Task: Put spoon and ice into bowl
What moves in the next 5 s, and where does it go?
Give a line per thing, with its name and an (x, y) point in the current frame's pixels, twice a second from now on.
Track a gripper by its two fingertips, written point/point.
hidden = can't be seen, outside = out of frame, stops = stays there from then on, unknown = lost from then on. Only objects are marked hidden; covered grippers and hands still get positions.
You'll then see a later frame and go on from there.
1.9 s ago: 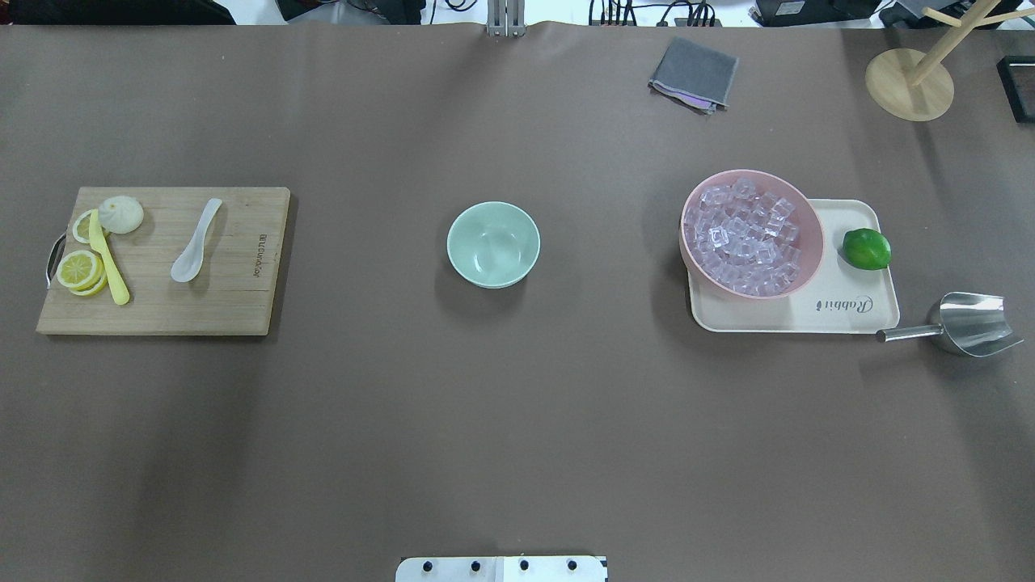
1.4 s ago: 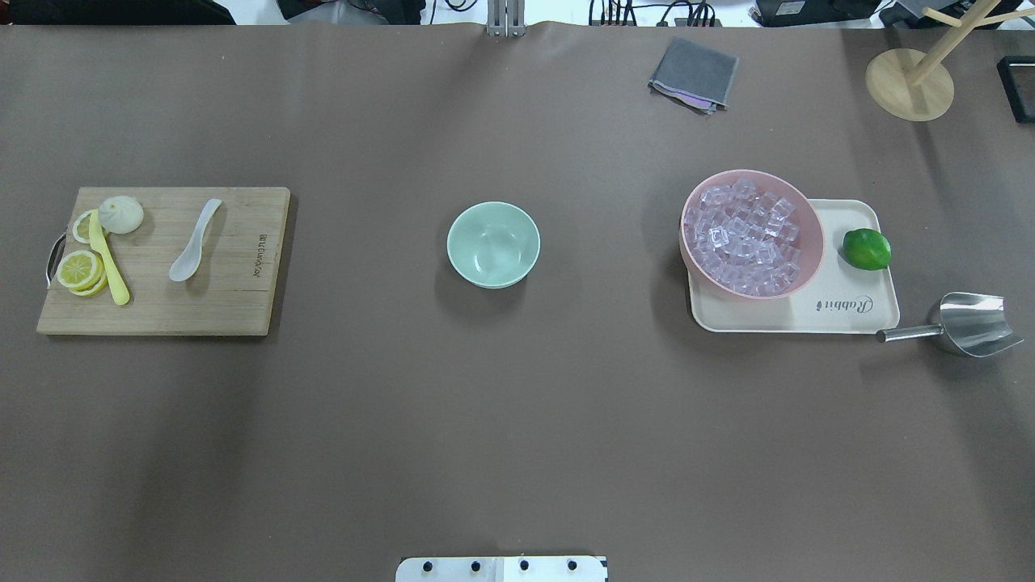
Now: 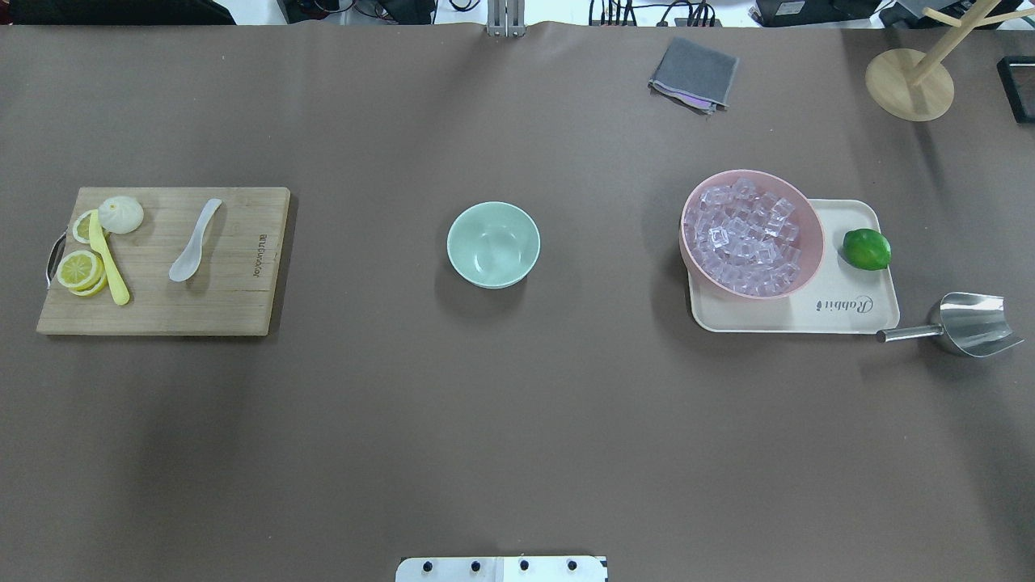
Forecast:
white ceramic spoon: (194, 244) (194, 244) (194, 244) (194, 244) (194, 244) (194, 244) (194, 244) (194, 244) (195, 243) (210, 238) (282, 223)
robot's left gripper: outside outside (1, 117)/(54, 141) (92, 148)/(149, 161) (155, 179)/(200, 191) (185, 202)/(219, 211) (193, 212)/(218, 218) (193, 215)/(215, 220) (196, 216)/(214, 221) (208, 213)/(217, 215) (260, 190)/(270, 190)
robot's right gripper: outside outside (975, 158)/outside (855, 167)/(921, 171) (820, 186)/(886, 191) (817, 189)/(882, 192) stops

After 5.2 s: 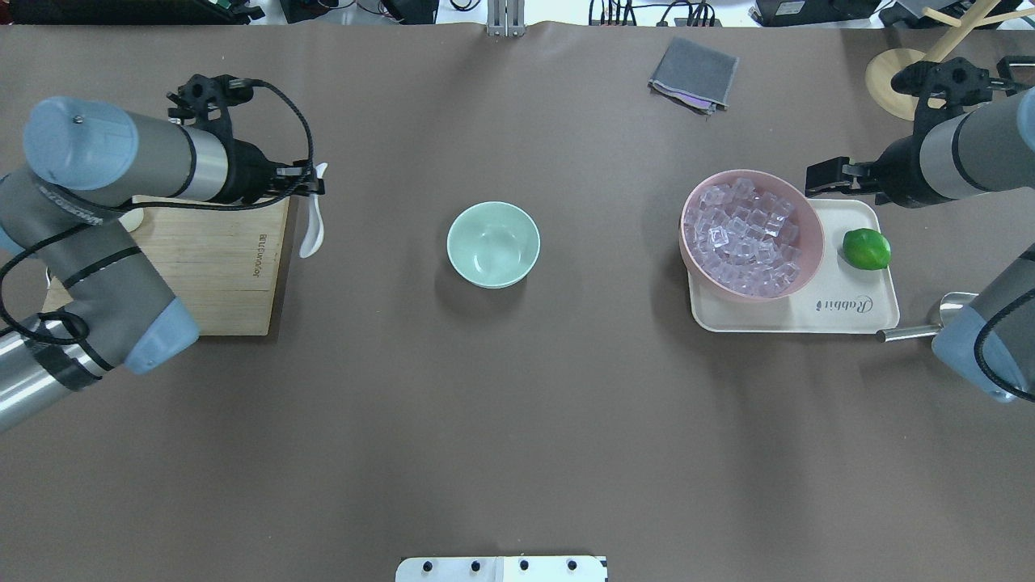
white ceramic spoon: (314, 217) (433, 230) (481, 227) stops
robot's left gripper: (317, 189)/(326, 187) (425, 204)/(434, 201) (467, 197)/(476, 192) (473, 216)/(488, 210) (448, 213)/(500, 197) (362, 191)/(414, 184) (337, 192)/(390, 187) (334, 193)/(387, 188) stops
robot's right gripper: (810, 189)/(875, 197) (792, 187)/(853, 200) (768, 189)/(827, 206) (755, 198)/(816, 214) (739, 211)/(800, 225) (726, 232)/(789, 235) (732, 253)/(788, 241) (731, 278)/(780, 269) (742, 274)/(787, 267) stops

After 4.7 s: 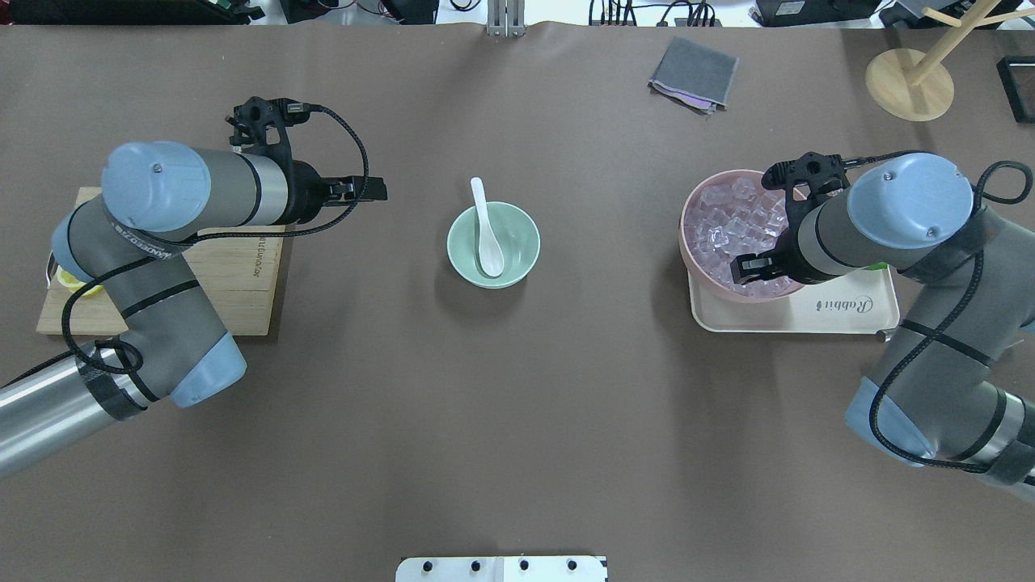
clear ice cube: (741, 280) (741, 280) hidden hidden hidden (723, 260) (696, 243) (630, 221) (550, 222) hidden hidden
robot's left gripper: (332, 197)/(384, 192) (330, 197)/(383, 192) (331, 199)/(383, 194) (331, 200)/(383, 195) (329, 202)/(381, 197) (329, 202)/(381, 198) (319, 202)/(371, 202) (239, 170)/(293, 178) (106, 128)/(161, 147) (1, 108)/(59, 135) outside/(44, 144)
robot's right gripper: (744, 277)/(788, 270) (741, 281)/(785, 274) (740, 290)/(783, 283) (738, 293)/(777, 287) (744, 293)/(766, 289) (738, 285)/(760, 281) (713, 247)/(736, 245) (650, 233)/(673, 234) (580, 237)/(603, 239) (525, 246)/(547, 248) (487, 254)/(518, 260)

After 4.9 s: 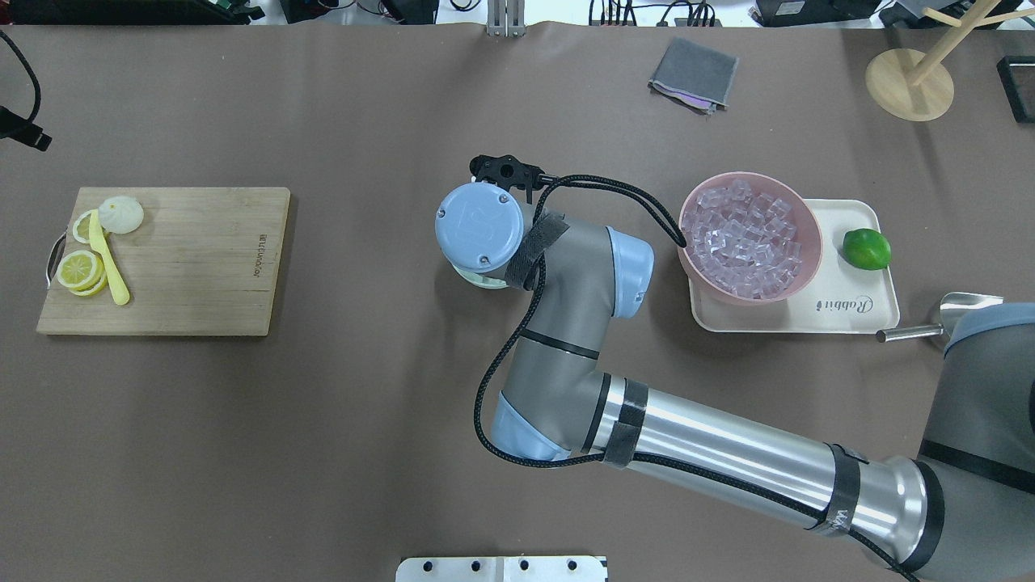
robot's left gripper: outside/(44, 143) outside/(31, 145) outside outside outside outside outside outside outside stops
robot's right gripper: (490, 254)/(517, 260) (471, 240)/(529, 253) (515, 199)/(574, 210) (603, 166)/(663, 168) (726, 124)/(789, 118) (956, 135)/(1019, 118) outside outside outside outside outside

